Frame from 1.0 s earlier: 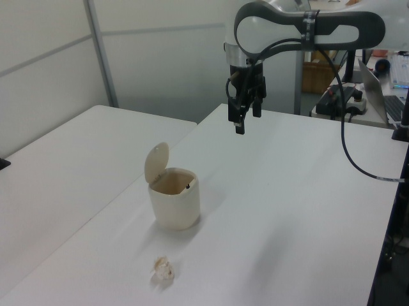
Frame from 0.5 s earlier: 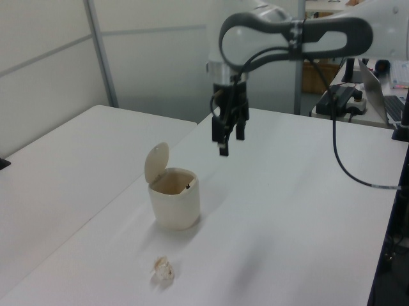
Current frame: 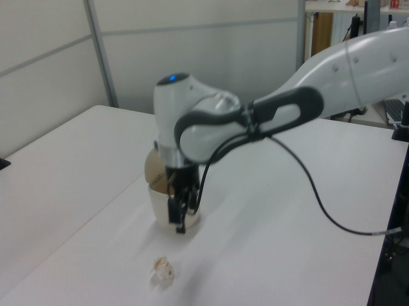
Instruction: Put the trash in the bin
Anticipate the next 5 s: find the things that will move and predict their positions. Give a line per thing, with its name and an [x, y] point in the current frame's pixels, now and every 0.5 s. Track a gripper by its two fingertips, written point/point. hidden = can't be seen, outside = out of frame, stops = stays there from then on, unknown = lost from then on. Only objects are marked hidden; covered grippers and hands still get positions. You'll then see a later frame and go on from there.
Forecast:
crumpled paper ball: [164, 269] [164, 269] [162, 264] [157, 234] [172, 179] hidden hidden hidden hidden hidden hidden
gripper: [195, 207]/[184, 228] [170, 255]/[157, 281] [170, 268]/[161, 285] [156, 232]/[149, 242] [173, 176]/[165, 183] [190, 165]/[174, 178] [209, 144]/[190, 161] [247, 117]/[229, 132] [252, 116]/[234, 130] [247, 124]/[230, 139] [250, 121]/[232, 136]

